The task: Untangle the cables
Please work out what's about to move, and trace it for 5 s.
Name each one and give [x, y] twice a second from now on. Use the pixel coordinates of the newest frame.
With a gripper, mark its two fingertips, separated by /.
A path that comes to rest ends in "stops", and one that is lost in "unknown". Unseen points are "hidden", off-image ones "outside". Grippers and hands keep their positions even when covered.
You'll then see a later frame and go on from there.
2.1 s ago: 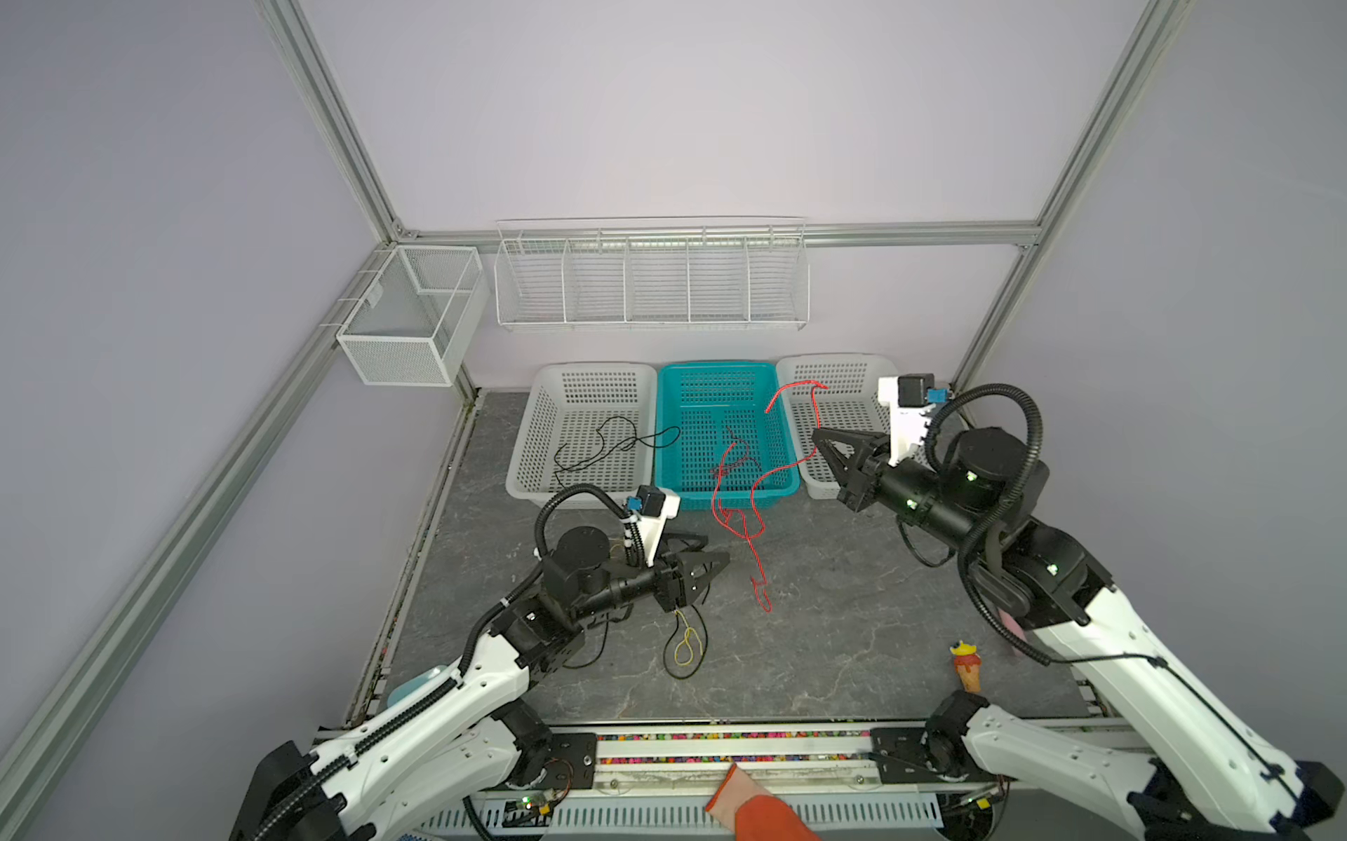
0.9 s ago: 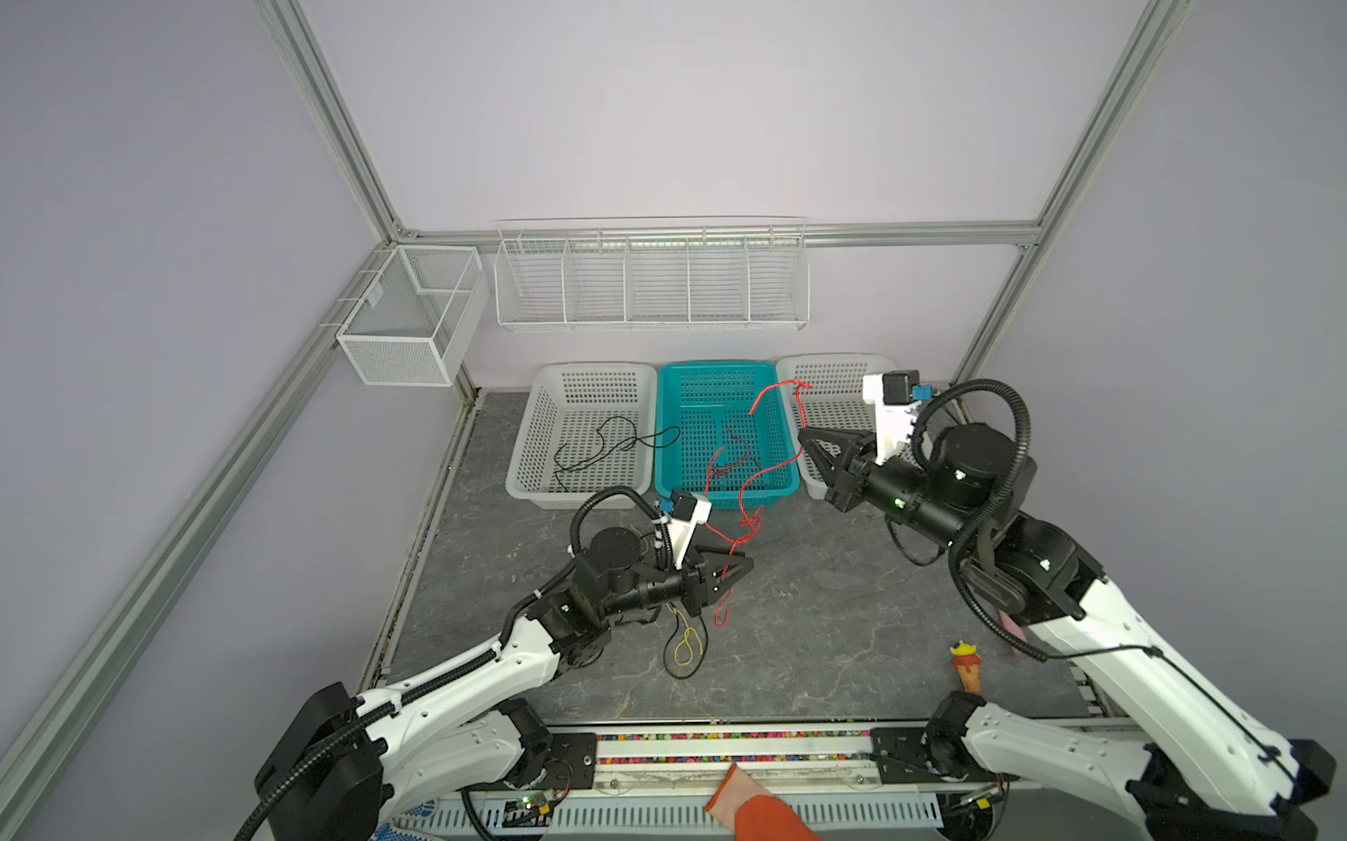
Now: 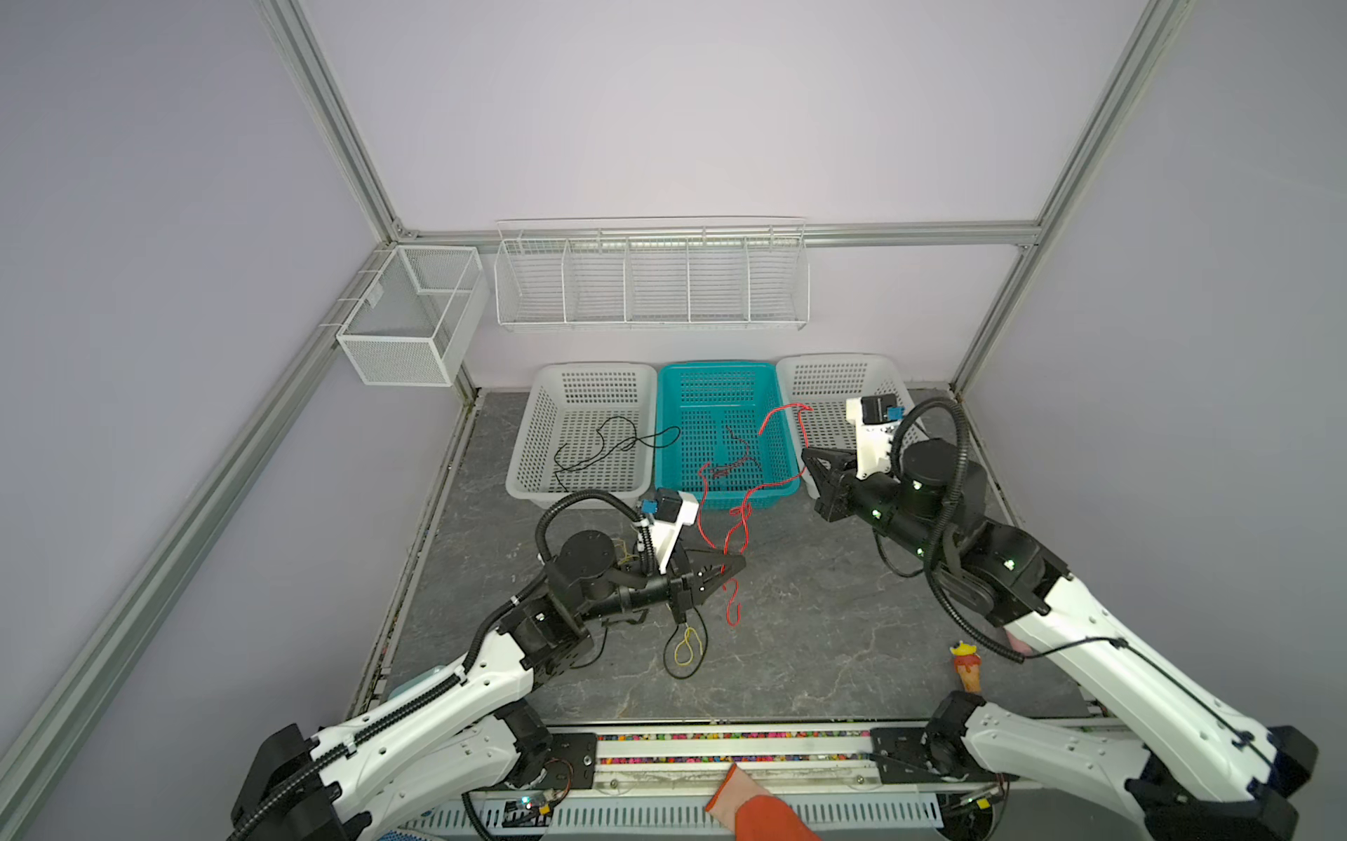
red cable: [720, 524] [725, 518] [708, 479] [722, 454] stops
red cable: [772, 475] [785, 482] [821, 494] [841, 501] [832, 508] [800, 496] [754, 452] [724, 427] [722, 444] stops
left gripper: [743, 557]/[745, 563] [732, 552]/[734, 558] [715, 494]/[716, 500] [723, 439]/[723, 445] [731, 427]/[731, 434] [728, 391]/[722, 418] [665, 414]/[663, 454] [547, 479]/[585, 471] stops
right gripper: [804, 448]/[802, 454] [822, 460]/[819, 466] [871, 476]/[867, 481] [892, 488]/[888, 492] [883, 492]/[878, 496] [848, 471]/[844, 475] [796, 427]/[794, 433] [756, 393]/[754, 399] [743, 397]/[741, 412] [711, 420]/[707, 433] [684, 416]/[680, 427]

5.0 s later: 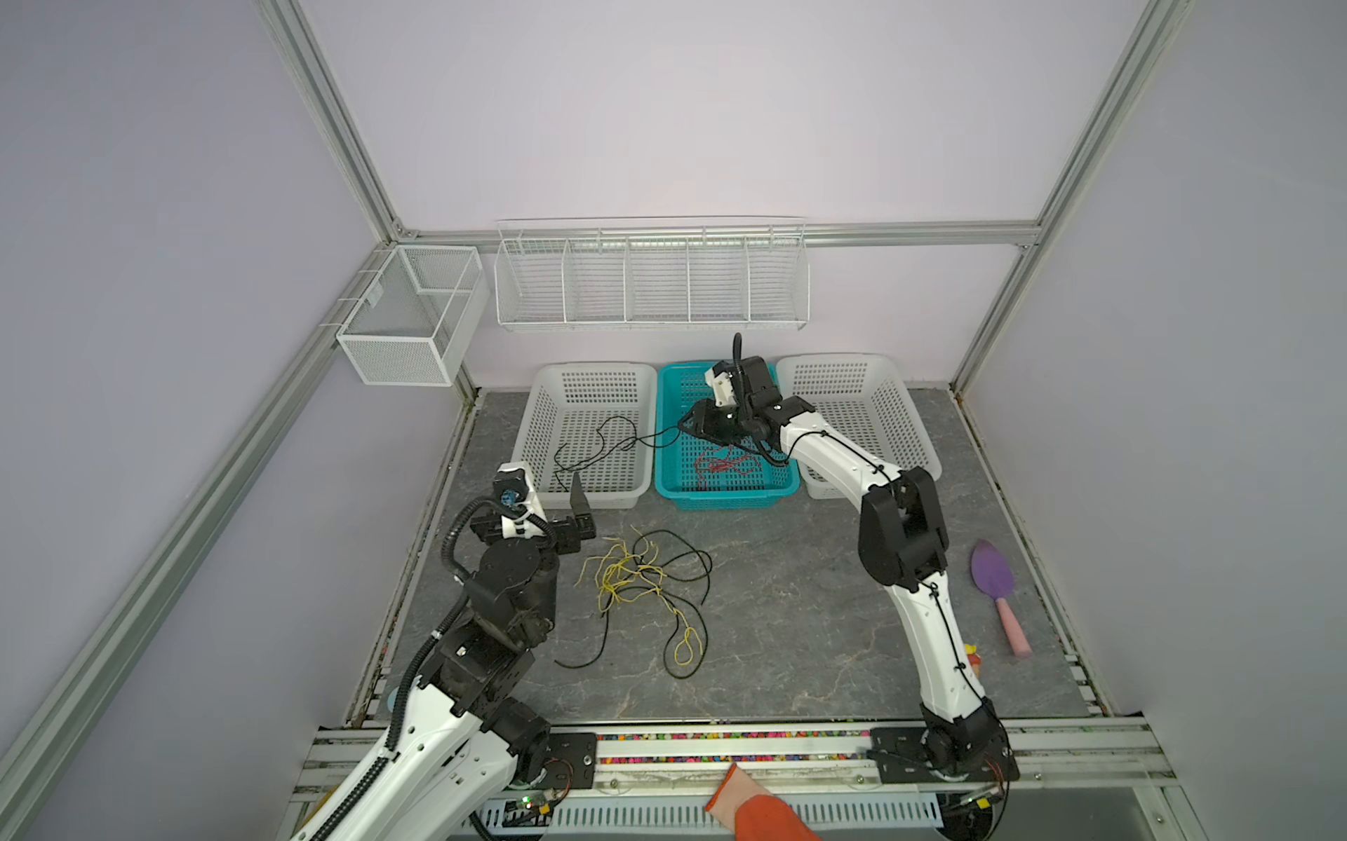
black cable: [659, 597] [659, 597] [659, 597] [659, 597] [659, 597] [659, 597] [659, 597] [659, 597] [659, 597] [671, 599] [687, 600]
yellow cable: [625, 570] [625, 570] [625, 570] [625, 570] [625, 570] [625, 570] [625, 570] [623, 571] [621, 572] [643, 567] [671, 561]
yellow cable: [663, 610] [663, 610] [663, 610] [663, 610] [663, 610] [663, 610] [663, 610] [663, 610] [663, 610] [679, 610] [699, 610]
yellow cable: [633, 578] [633, 578] [633, 578] [633, 578] [633, 578] [633, 578] [633, 578] [632, 579] [630, 580] [651, 577] [678, 574]
left gripper: [539, 481]/[577, 473] [539, 481]/[577, 473] [539, 481]/[577, 473] [537, 481]/[575, 473] [541, 483]/[579, 474] [539, 481]/[577, 471] [535, 494]/[570, 484] [542, 521]/[573, 509] [550, 548]/[576, 535] [579, 551]/[605, 542] [613, 548]/[640, 545]
right gripper: [684, 416]/[680, 427] [670, 420]/[668, 425] [652, 427]/[652, 433] [621, 443]/[621, 448] [629, 427]/[622, 443] [650, 481]/[641, 500] [661, 570]/[659, 584] [645, 570]/[645, 582] [628, 570]/[632, 579] [649, 556]/[652, 563] [679, 538]/[680, 545]

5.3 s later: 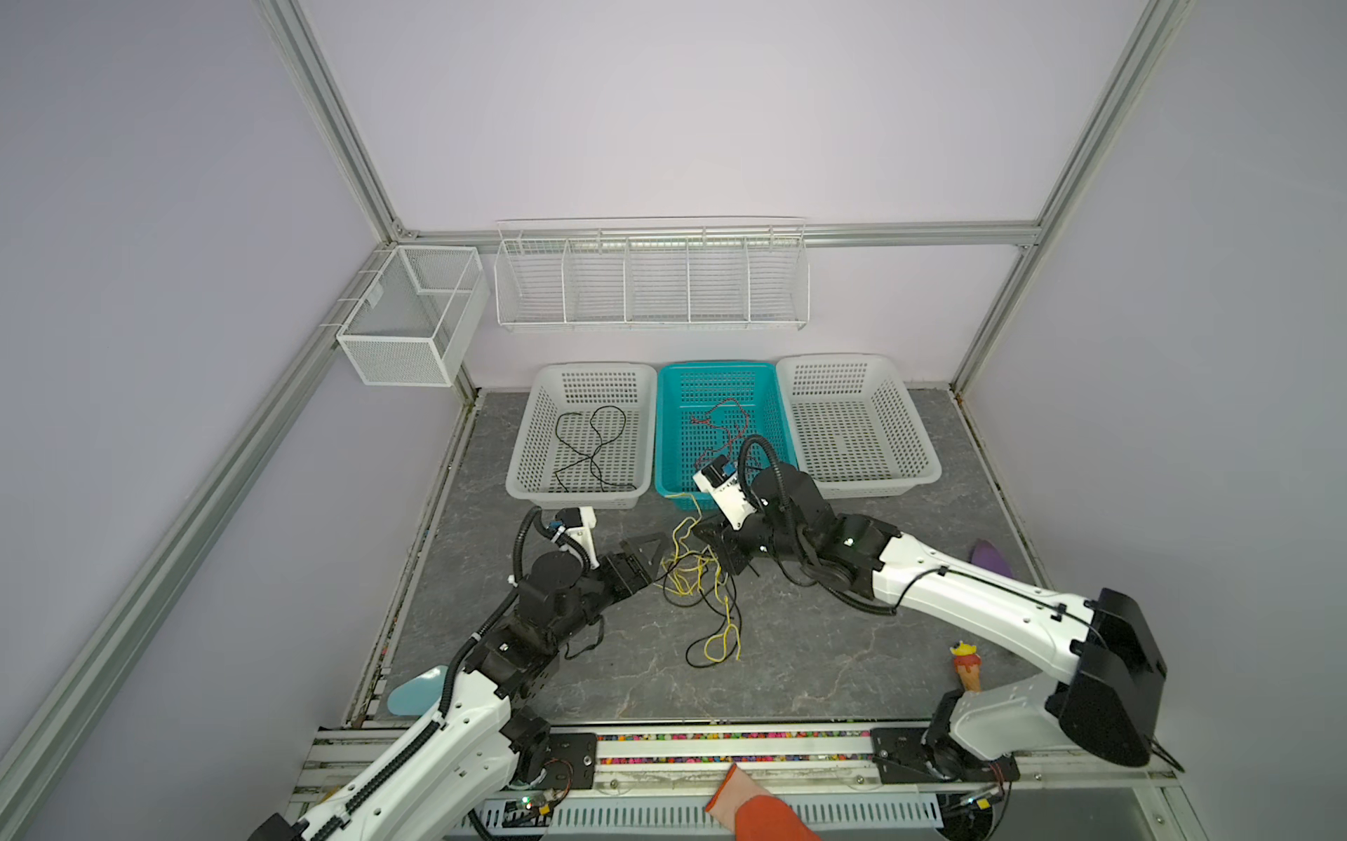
black cable: [697, 601] [709, 593] [711, 595] [711, 599] [715, 597] [722, 588] [711, 584] [721, 584] [718, 591] [716, 594] [740, 582]
yellow cable: [688, 557] [695, 547] [690, 553] [684, 557] [686, 553] [695, 536] [675, 531] [672, 552] [667, 558] [665, 548] [666, 537]
yellow cable: [711, 610] [716, 606] [717, 612] [720, 616] [728, 601] [732, 567] [705, 566] [699, 582] [693, 591] [697, 584] [739, 571]
yellow cable: [695, 572] [701, 566] [700, 572] [697, 576] [698, 571] [715, 551] [706, 552] [702, 569] [698, 577] [704, 571] [740, 559]
left gripper: [633, 547]/[661, 547] [642, 549]/[667, 547] [658, 532]/[677, 540] [663, 538]/[680, 540] [668, 520]/[674, 524] [651, 496]/[657, 500] [614, 491]/[620, 495] [626, 506]/[631, 510] [621, 511]/[625, 515] [604, 508]/[609, 512] [586, 504]/[592, 506]
right gripper: [697, 528]/[697, 534] [697, 526]/[697, 532] [691, 533]/[691, 539] [686, 540]/[686, 547] [690, 539]/[690, 545] [715, 518]/[715, 525] [722, 516]/[722, 522] [700, 516]/[702, 524] [704, 531]/[707, 543] [736, 547]/[741, 563] [787, 547]/[794, 563]

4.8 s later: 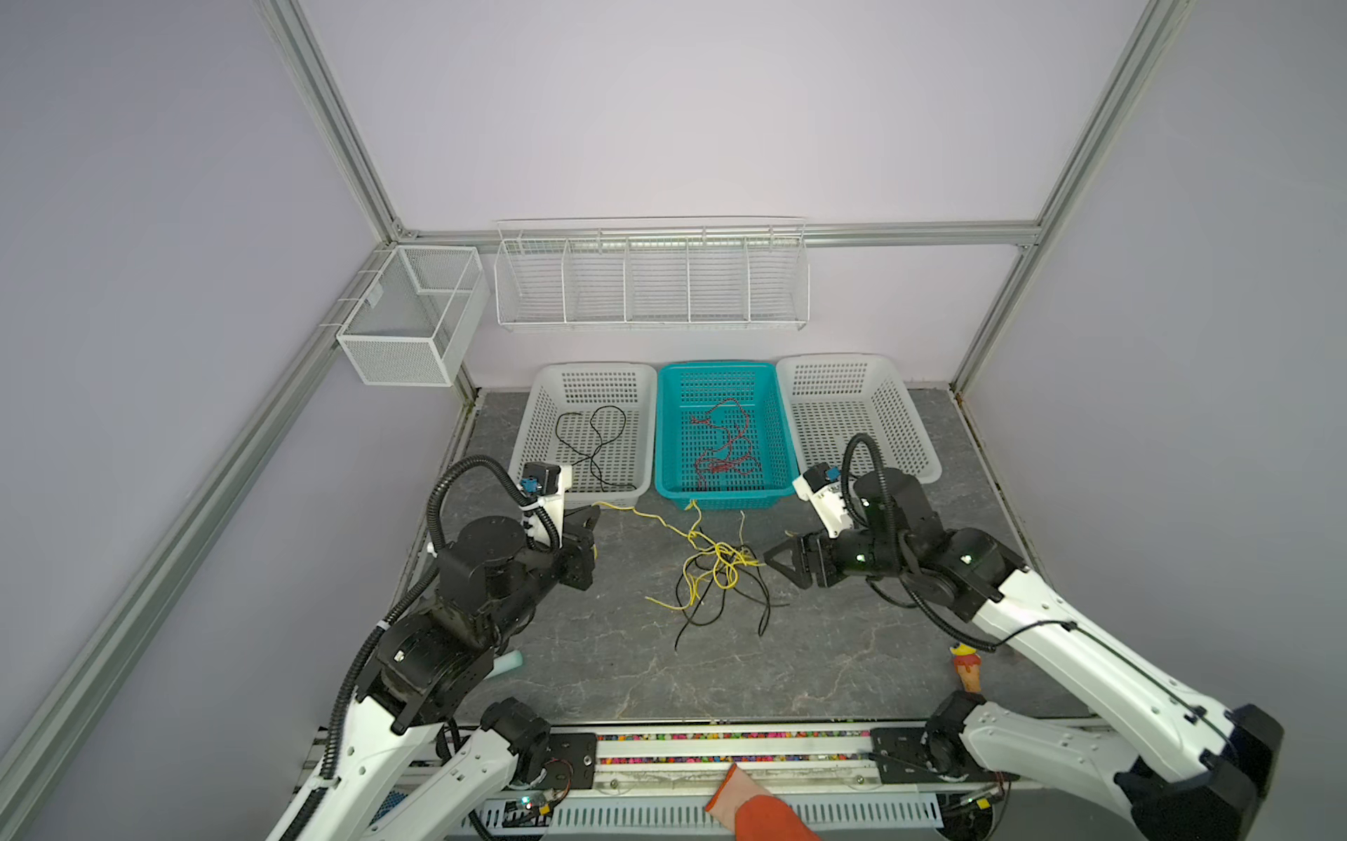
black cable: [722, 589] [766, 572] [762, 576] [772, 591] [770, 593] [765, 597] [759, 601] [758, 601] [754, 601] [754, 601] [754, 614]
yellow cable: [667, 538] [665, 534] [678, 549] [686, 538] [678, 530] [683, 510] [689, 490] stops
yellow cable: [711, 572] [781, 570] [758, 584] [741, 616] [732, 618] [727, 615] [721, 612] [723, 610] [722, 606] [722, 606] [745, 619]
yellow cable: [718, 561] [772, 555] [758, 572] [737, 591] [728, 589] [721, 577] [713, 566] [715, 563] [716, 559] [716, 559] [743, 573]
left gripper: [593, 505]/[600, 507] [575, 502]/[581, 505] [608, 500]/[615, 505] [636, 502]/[640, 507] [619, 486]/[625, 490] [614, 473]/[620, 477] [609, 461]/[615, 465] [614, 460]/[620, 463] stops
right gripper: [766, 551]/[772, 566] [819, 542]/[827, 559] [794, 551]/[800, 563] [737, 563]/[741, 580] [730, 551]/[735, 574] [722, 553]/[720, 573] [713, 555]/[706, 572] [690, 532]/[694, 552] [678, 502]/[690, 521] [681, 504]/[687, 514] [718, 526]/[718, 533]

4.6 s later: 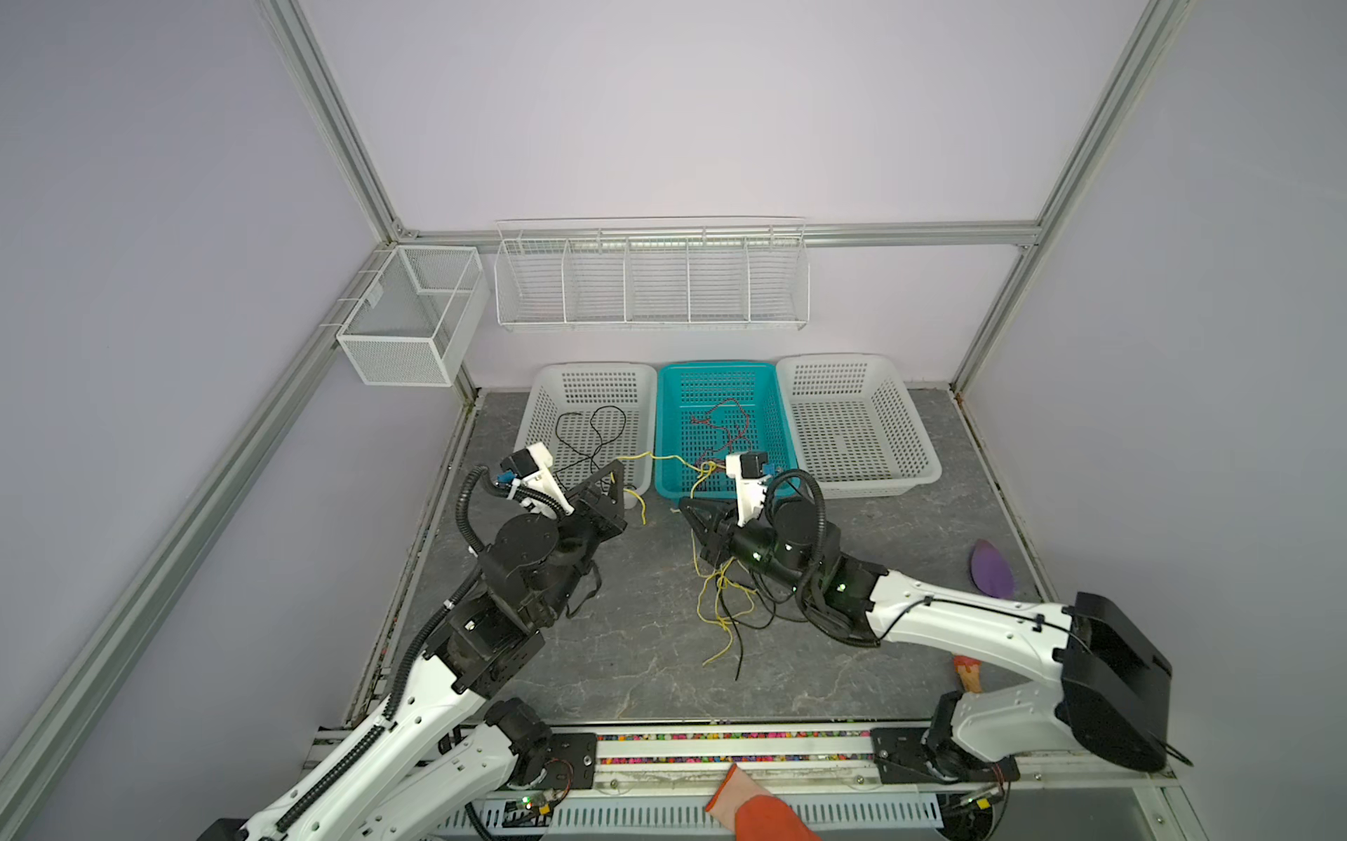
black cable: [754, 601] [754, 616] [773, 624] [777, 622] [779, 622] [784, 622] [790, 622] [792, 622] [796, 621] [812, 622] [812, 622]
yellow cable: [680, 475] [688, 481] [709, 466] [745, 457] [801, 413] [836, 434] [826, 437] [818, 435] stops
yellow cable: [722, 606] [749, 621] [790, 635] [799, 636] [805, 639] [814, 640] [824, 640] [826, 636] [833, 631] [829, 622] [824, 618]
yellow cable: [716, 559] [747, 575] [787, 585] [801, 587] [812, 589] [823, 589] [834, 589] [838, 585] [840, 575] [831, 557] [825, 553]
left gripper: [615, 460]/[621, 463] [616, 453]/[622, 455] [650, 426]/[657, 428] [710, 403]/[716, 406] [749, 362]/[755, 366] [805, 378]/[813, 381] [819, 388]/[834, 396] [809, 412]/[828, 421] [750, 531]/[774, 529] [794, 583]/[808, 606] [798, 592]/[807, 606]
right gripper: [682, 505]/[686, 513] [724, 529]/[723, 536] [761, 539]/[759, 545] [782, 541]/[780, 547] [794, 543]/[791, 549] [811, 545]/[809, 551] [824, 542]/[822, 548] [830, 533]/[828, 539] [834, 509]/[832, 516] [820, 486]/[818, 492] [817, 484]/[815, 491]

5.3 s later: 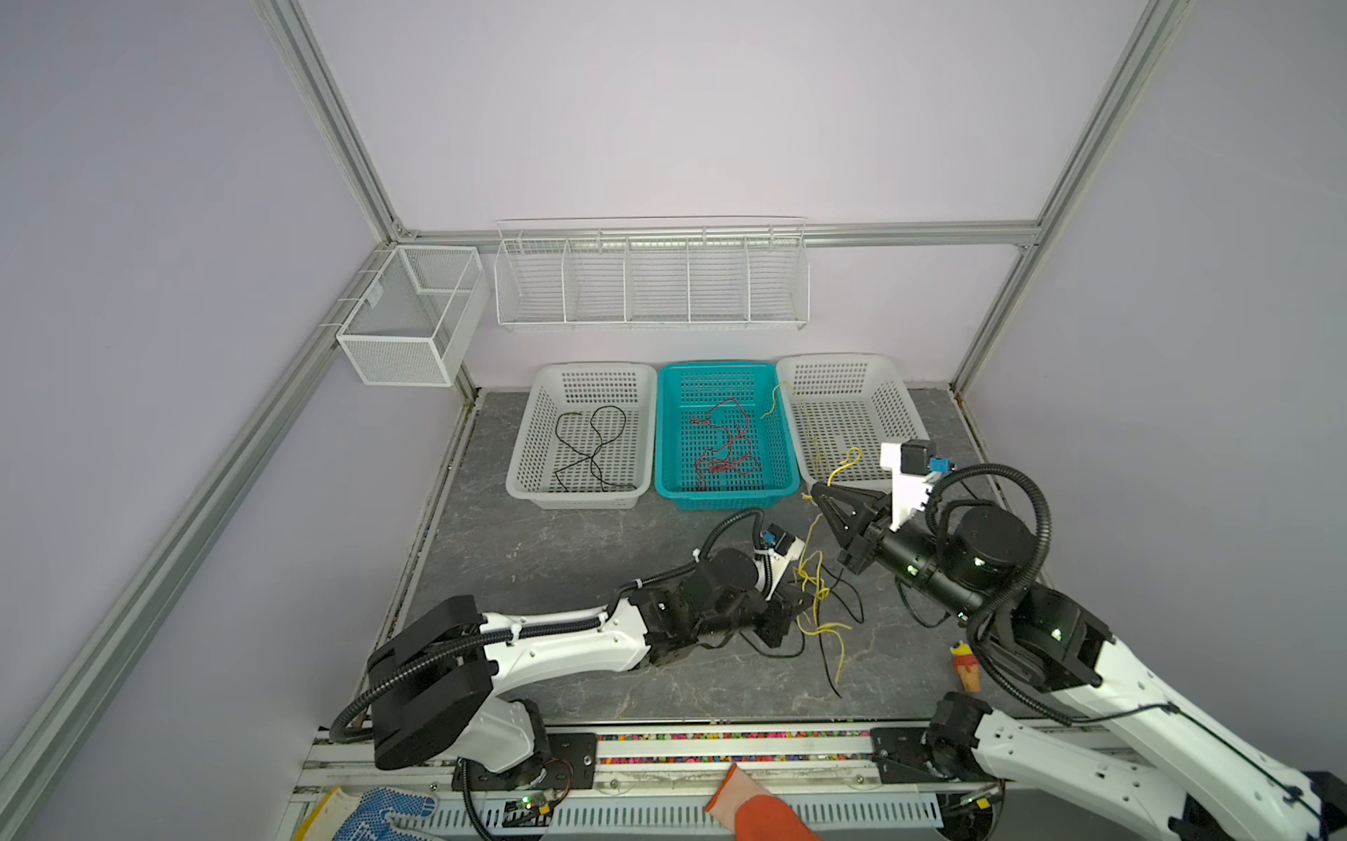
black cable: [812, 622] [805, 638] [806, 630] [822, 587] [824, 584] [827, 592] [829, 603] stops
yellow cable: [821, 616] [767, 602] [714, 582] [663, 556] [645, 509] [754, 440] [832, 425] [840, 444] stops
yellow cable: [821, 551] [821, 539] [822, 530] [826, 525] [824, 571] [831, 599] [838, 614] [842, 629] [844, 629] [844, 616] [845, 604]
left gripper: [800, 597]/[806, 606] [741, 583]/[747, 588] [674, 566]/[680, 570] [596, 546]/[603, 551] [587, 516]/[593, 520] [714, 432]/[720, 436] [808, 401]/[814, 405] [840, 402]/[850, 410] [836, 383]/[855, 393] [760, 521]/[785, 528] [783, 580]/[802, 595]
right gripper: [815, 484]/[812, 490] [891, 477]/[887, 483] [937, 479]/[933, 485] [938, 493]/[934, 500] [902, 502]/[897, 508] [897, 509]/[893, 515] [903, 516]/[899, 522] [907, 524]/[903, 528] [911, 519]/[907, 524] [905, 509]/[901, 513] [902, 496]/[898, 501]

